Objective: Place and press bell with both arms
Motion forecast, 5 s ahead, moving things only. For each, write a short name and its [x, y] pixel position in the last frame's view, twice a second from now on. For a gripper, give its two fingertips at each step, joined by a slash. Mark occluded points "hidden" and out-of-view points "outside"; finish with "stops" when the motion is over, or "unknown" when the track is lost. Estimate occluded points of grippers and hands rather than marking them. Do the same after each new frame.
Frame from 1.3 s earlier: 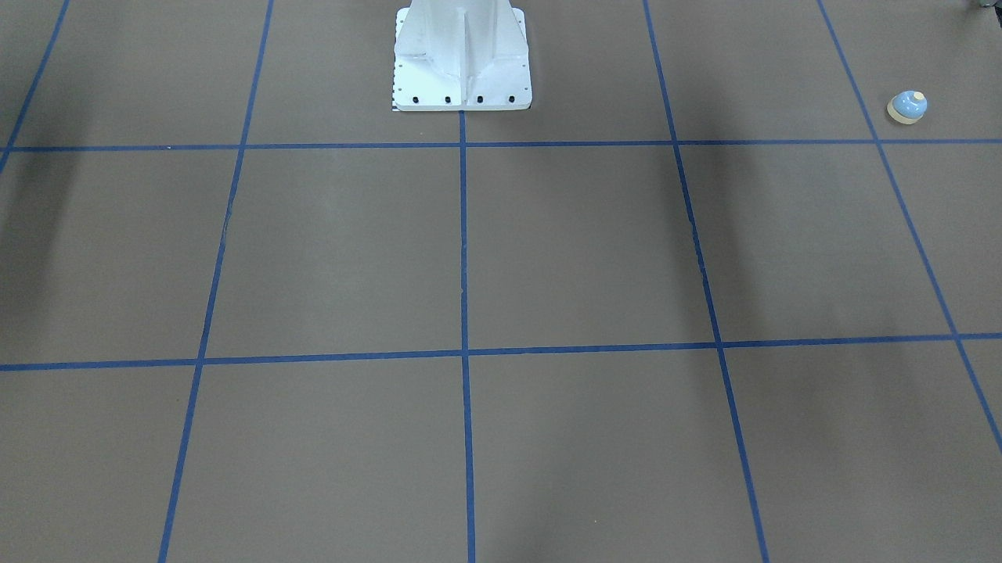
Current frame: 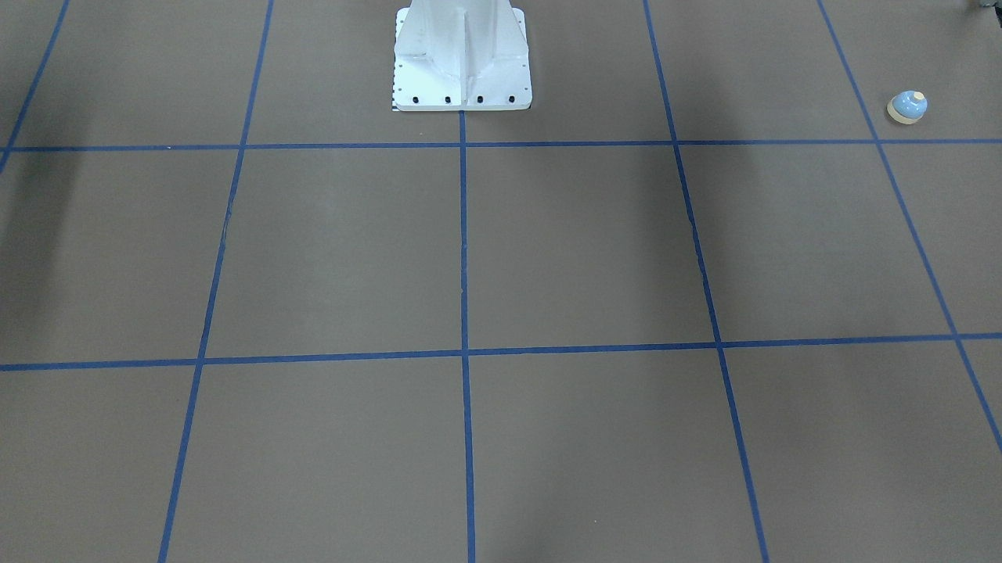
robot's left gripper: outside outside outside [989, 114]/[985, 164] [959, 98]/[973, 145] [932, 98]/[958, 138] [912, 97]/[944, 131] [897, 109]/[932, 139] [900, 111]/[939, 138] [906, 106]/[946, 131] [903, 101]/[942, 124]

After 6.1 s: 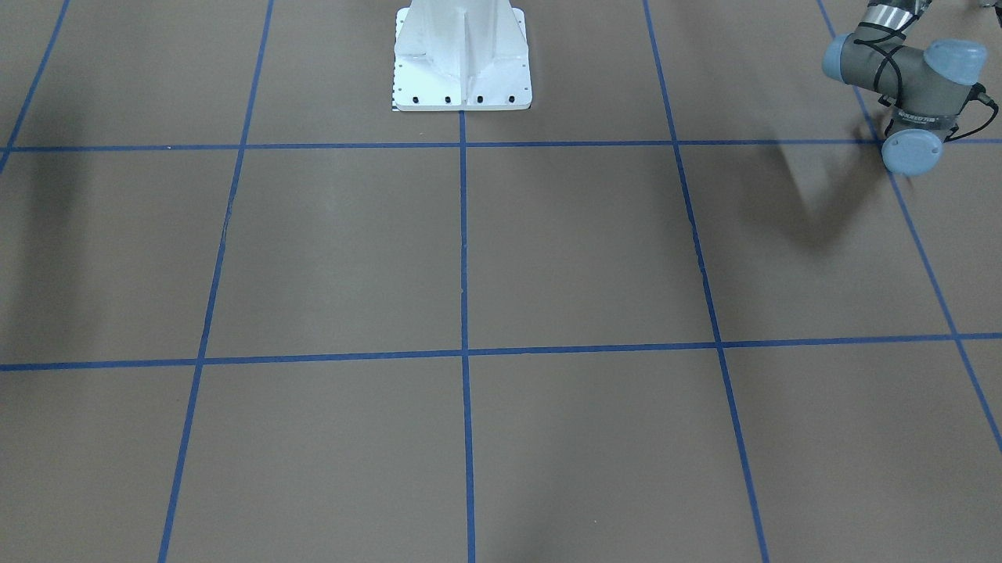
small blue bell: hidden hidden hidden hidden hidden hidden hidden hidden [720, 326] [623, 317] [529, 309]
robot's left gripper: [906, 93]/[933, 108] [921, 78]/[946, 93] [944, 70]/[966, 90] [988, 101]/outside outside outside [991, 299]/[978, 324] [881, 333]/[855, 349] [728, 323]/[691, 322] [623, 320]/[586, 307] [549, 316]/[514, 294]

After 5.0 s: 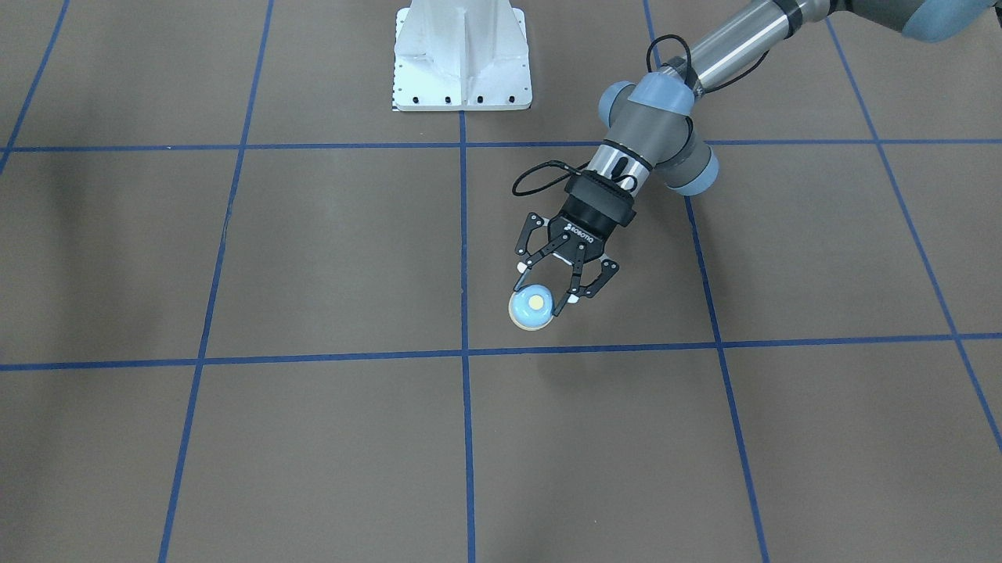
small blue bell: [531, 308] [487, 319] [475, 318] [469, 314] stops
robot's left gripper: [552, 315]/[518, 294] [505, 328]/[472, 307] [486, 327]/[453, 307] [483, 322]/[452, 303] [482, 318]/[450, 300] [481, 316]/[450, 298] [480, 315]/[449, 297] [483, 315]/[448, 295] [484, 314]/[444, 291] [484, 304]/[433, 273] [514, 331]/[457, 301]

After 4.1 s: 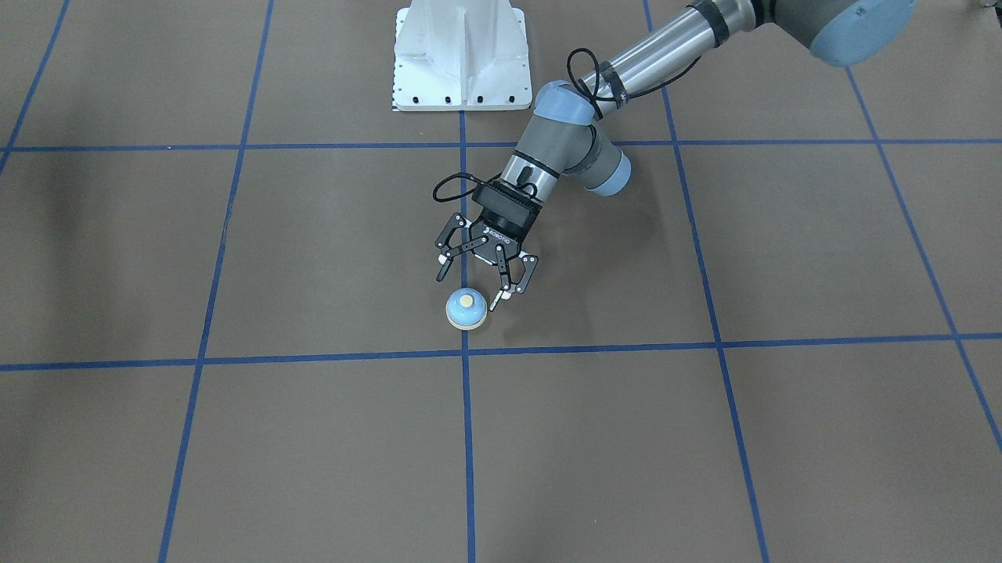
robot's left gripper: [486, 311]/[440, 285] [489, 307]/[436, 276] [526, 343]/[468, 313] [612, 399]/[550, 372] [707, 394]/[646, 374] [811, 345]/[752, 329] [845, 302]/[789, 285] [845, 296]/[789, 278] [844, 293]/[789, 275] [848, 292]/[793, 274] [853, 290]/[799, 272]
robot's right gripper: outside outside outside [138, 245]/[67, 255] [270, 259]/[200, 267] [370, 290]/[307, 297] [444, 297]/[385, 303] [482, 299]/[429, 303] [461, 301]/[453, 302] [460, 299]/[460, 299] [469, 301]/[469, 301]

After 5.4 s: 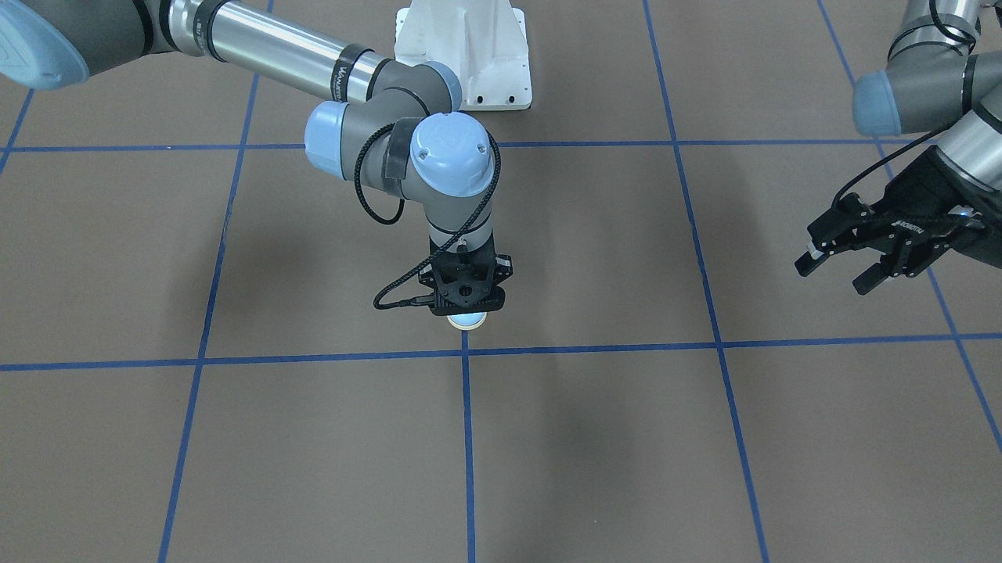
robot's left gripper: [855, 289]/[801, 272] [855, 289]/[801, 272] [858, 290]/[804, 272] [860, 289]/[806, 271] [864, 288]/[810, 270] [940, 271]/[890, 254] outside/[999, 236] outside outside outside outside
robot's right gripper: [470, 303]/[470, 303] [465, 307]/[465, 307] [464, 306]/[464, 306] [473, 307]/[473, 307] [475, 299]/[473, 299] [414, 262]/[364, 267] [270, 237]/[193, 248] [185, 229]/[106, 236] [54, 250]/outside outside outside

